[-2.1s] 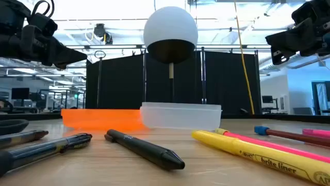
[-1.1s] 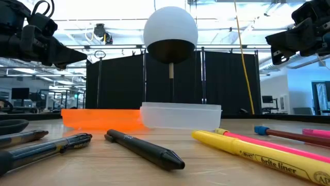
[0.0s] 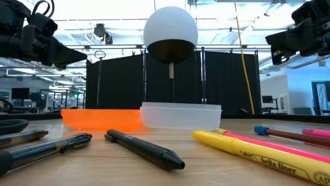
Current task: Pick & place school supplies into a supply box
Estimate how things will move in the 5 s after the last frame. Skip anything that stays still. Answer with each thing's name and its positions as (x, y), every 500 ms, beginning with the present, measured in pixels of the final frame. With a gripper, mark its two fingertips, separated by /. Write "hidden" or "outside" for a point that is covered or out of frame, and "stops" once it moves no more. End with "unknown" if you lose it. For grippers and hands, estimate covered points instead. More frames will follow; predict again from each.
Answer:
robot's left gripper: (88, 57)/(87, 57) (88, 57)/(87, 57) (88, 57)/(87, 57) (88, 57)/(87, 57) (88, 57)/(87, 57) (88, 57)/(87, 57) (88, 57)/(87, 57) (88, 57)/(87, 57) (88, 57)/(87, 56) (88, 57)/(87, 56) (90, 50)/(90, 49)
robot's right gripper: (270, 46)/(270, 46) (270, 46)/(270, 46) (270, 46)/(270, 46) (270, 46)/(270, 46) (270, 46)/(270, 46) (270, 47)/(270, 47) (270, 47)/(270, 47) (269, 42)/(269, 42) (269, 41)/(269, 41) (269, 25)/(269, 25) (268, 23)/(268, 23)

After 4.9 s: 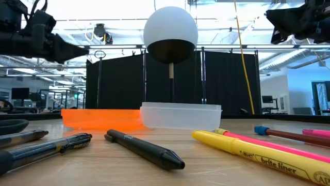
dark rounded pen: (12, 126) (12, 126) (12, 126) (12, 126) (12, 126) (12, 126) (16, 120) (20, 113) (25, 106) (101, 37) (161, 54)
robot's left gripper: (90, 52)/(89, 51) (90, 45)/(90, 44) (100, 28)/(100, 25) (51, 45)/(54, 43) (3, 87)/(10, 87) outside outside outside/(4, 159) (31, 118)/(37, 118) (108, 45)/(113, 42) (179, 56)/(183, 53)
robot's right gripper: (269, 19)/(269, 19) (261, 44)/(261, 44) (254, 44)/(254, 44) (253, 35)/(253, 35) (252, 51)/(252, 51) (252, 51)/(252, 51) (252, 53)/(252, 53) (253, 55)/(253, 55) (253, 57)/(253, 57) stops

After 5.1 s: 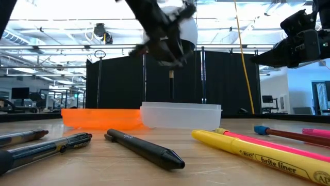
dark rounded pen: (171, 63) (174, 80) (176, 96) (176, 104) (175, 107) (174, 110) hidden hidden hidden hidden hidden
robot's left gripper: (183, 67)/(187, 65) (189, 94)/(192, 92) (185, 107)/(189, 105) (183, 109)/(187, 107) (178, 112)/(182, 110) (176, 112)/(184, 110) (188, 98)/(199, 92) (125, 42)/(128, 41) (109, 30)/(109, 30) (95, 44)/(96, 44) (101, 15)/(101, 15)

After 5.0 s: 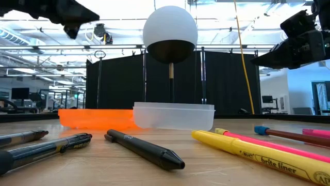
pink highlighter: (320, 134) (320, 134) (320, 134) (320, 134) (320, 134) (320, 134) (320, 134) (321, 134) (322, 133) (321, 132) (297, 124)
robot's left gripper: (101, 15)/(101, 15) (92, 27)/(91, 26) (88, 38)/(88, 38) (98, 54)/(98, 53) (96, 65)/(97, 65) stops
robot's right gripper: (253, 60)/(253, 60) (255, 26)/(255, 26) (254, 27)/(254, 27) (244, 30)/(244, 30) outside outside outside outside outside outside outside

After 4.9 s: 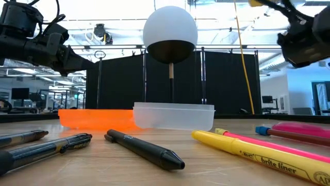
pink highlighter: (308, 130) (253, 100) (198, 69) (174, 73) (171, 100) (172, 102) hidden hidden hidden hidden hidden
robot's right gripper: outside (325, 97)/(327, 98) (206, 59)/(208, 61) (163, 71)/(164, 72) (167, 98)/(168, 99) (168, 100)/(172, 102) (155, 81)/(160, 87) (165, 39)/(167, 40) outside (232, 42)/(232, 42) (243, 39)/(243, 39)

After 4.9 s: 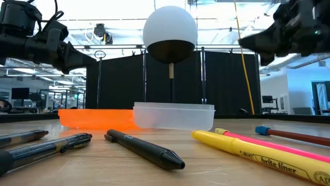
robot's left gripper: (97, 63)/(97, 62) (96, 69)/(96, 68) (90, 81)/(90, 80) (89, 43)/(89, 43) (91, 22)/(91, 22) (65, 47)/(65, 47) outside (16, 57)/(34, 51) outside outside/(5, 164) outside
robot's right gripper: (240, 41)/(240, 41) (251, 25)/(251, 25) (254, 36)/(254, 36) (256, 42)/(256, 42) (278, 24)/(278, 24) (284, 13)/(284, 13) (284, 11)/(284, 11) (284, 4)/(284, 4) (284, 4)/(284, 4) (284, 7)/(284, 7) (284, 9)/(284, 9)

